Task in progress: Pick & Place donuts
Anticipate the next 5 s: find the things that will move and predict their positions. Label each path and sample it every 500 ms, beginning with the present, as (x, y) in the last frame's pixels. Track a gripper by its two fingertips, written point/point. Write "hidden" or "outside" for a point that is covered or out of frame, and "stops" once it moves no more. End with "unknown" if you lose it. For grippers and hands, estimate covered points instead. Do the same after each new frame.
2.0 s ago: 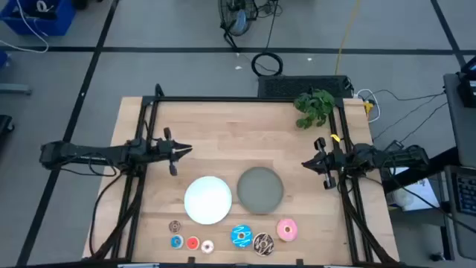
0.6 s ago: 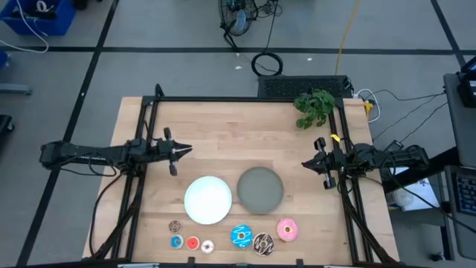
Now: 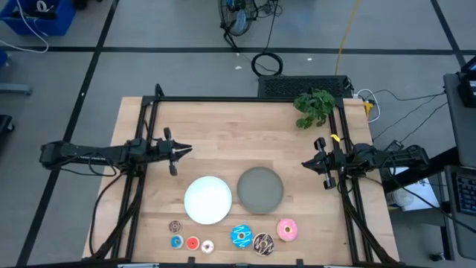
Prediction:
robot's right gripper: (300, 166)/(300, 166) (300, 166)/(300, 166) (300, 166)/(300, 166) (300, 166)/(300, 166) (300, 166)/(300, 166) (302, 164)/(302, 164) (295, 167)/(295, 167) (285, 186)/(285, 186) (298, 205)/(299, 199) (286, 218)/(287, 205) (287, 229)/(288, 216)

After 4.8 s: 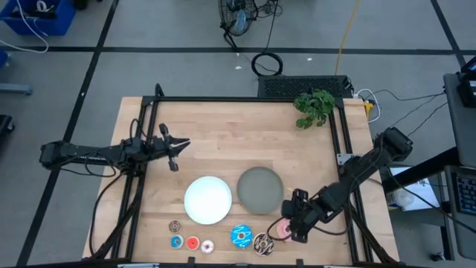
large pink donut: (287, 229) (287, 229) (287, 229) (287, 227) (287, 216) (289, 198) (275, 188) (261, 179) stops
robot's right gripper: (287, 227)/(288, 214) (288, 231)/(289, 218) (287, 230)/(288, 218) (285, 221)/(286, 216) (284, 214)/(284, 213) (289, 195)/(289, 194) (272, 179)/(272, 178) (260, 176)/(260, 175) (261, 178)/(261, 177) (260, 180)/(261, 174) (259, 182)/(261, 171)

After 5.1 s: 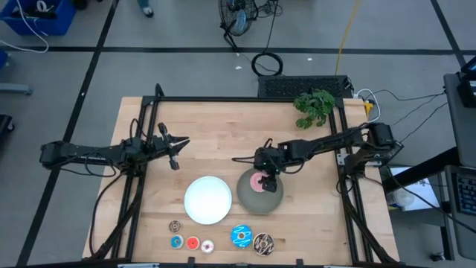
robot's right gripper: (259, 181)/(261, 169) (270, 187)/(270, 175) (268, 208)/(268, 208) (271, 218)/(271, 218) (262, 224)/(262, 224) (259, 243)/(259, 243) (262, 243)/(262, 243) (259, 245)/(257, 233) (261, 247)/(259, 233) (264, 240)/(262, 229) (265, 238)/(264, 228)

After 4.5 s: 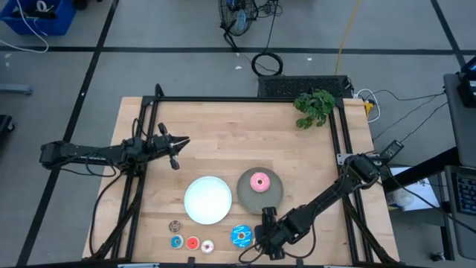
large chocolate striped donut: (264, 243) (268, 240) (272, 236) (276, 230) (279, 222) (276, 214) (270, 198) (269, 189) (271, 191) (272, 196) (272, 199)
robot's right gripper: (264, 240)/(262, 229) (265, 238)/(264, 228) (267, 234)/(267, 234) (274, 225)/(274, 224) (280, 216)/(280, 215) (279, 212)/(279, 211) (270, 193)/(270, 192) (270, 183)/(270, 182) (273, 187)/(273, 186) (273, 193)/(273, 192) (274, 196)/(274, 195)

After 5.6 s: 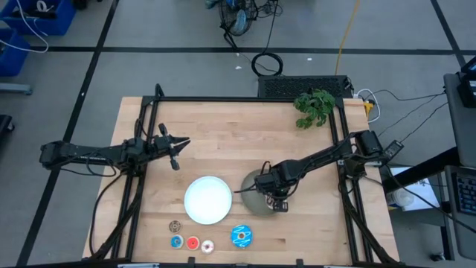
robot's right gripper: (277, 195)/(277, 194) (274, 197)/(274, 191) (277, 198)/(277, 189) (272, 196)/(273, 184) (268, 195)/(266, 189) (269, 191)/(269, 191) (270, 193)/(270, 193) (266, 195)/(266, 195) (265, 196)/(265, 196) (257, 195)/(257, 195) (231, 213)/(231, 213)

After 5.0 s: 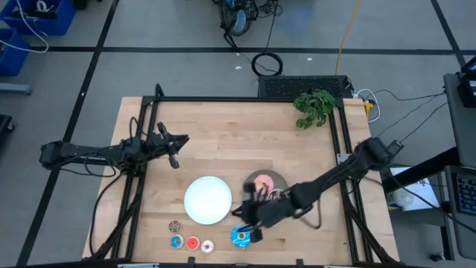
large blue donut: (241, 236) (241, 236) hidden (241, 236) (241, 236) (242, 232) (248, 223) (253, 216) (253, 209) (254, 201) (254, 199)
robot's right gripper: (231, 213)/(231, 213) (226, 240)/(226, 240) (234, 238)/(232, 226) (239, 237)/(237, 223) (243, 236)/(241, 223) (240, 229)/(240, 229) (241, 219)/(241, 218) (253, 210)/(253, 209) (254, 204)/(254, 204) (256, 197)/(256, 197) (254, 197)/(254, 196)

